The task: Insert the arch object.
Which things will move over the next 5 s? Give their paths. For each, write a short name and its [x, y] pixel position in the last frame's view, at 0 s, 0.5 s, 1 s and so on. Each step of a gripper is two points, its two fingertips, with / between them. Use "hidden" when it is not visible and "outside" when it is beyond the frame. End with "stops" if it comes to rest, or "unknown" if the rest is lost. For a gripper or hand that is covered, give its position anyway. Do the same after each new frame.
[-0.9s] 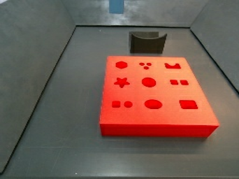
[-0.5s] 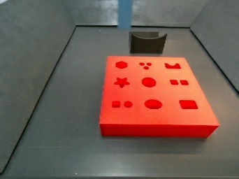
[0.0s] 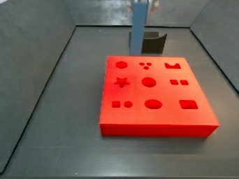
blue arch peg: [138, 28] [154, 31] [164, 33] [166, 37] [165, 39] [167, 37] [175, 37] [175, 43] [179, 47] [176, 49] [176, 52]
gripper: [149, 24]/[131, 23] [164, 27]/[147, 26] [178, 27]/[163, 25] [176, 35]/[163, 32] [173, 39]/[163, 34] [173, 37]/[167, 31] [180, 38]/[177, 31] [178, 45]/[175, 38] [184, 48]/[180, 41] [179, 50]/[176, 43] [179, 54]/[176, 46]

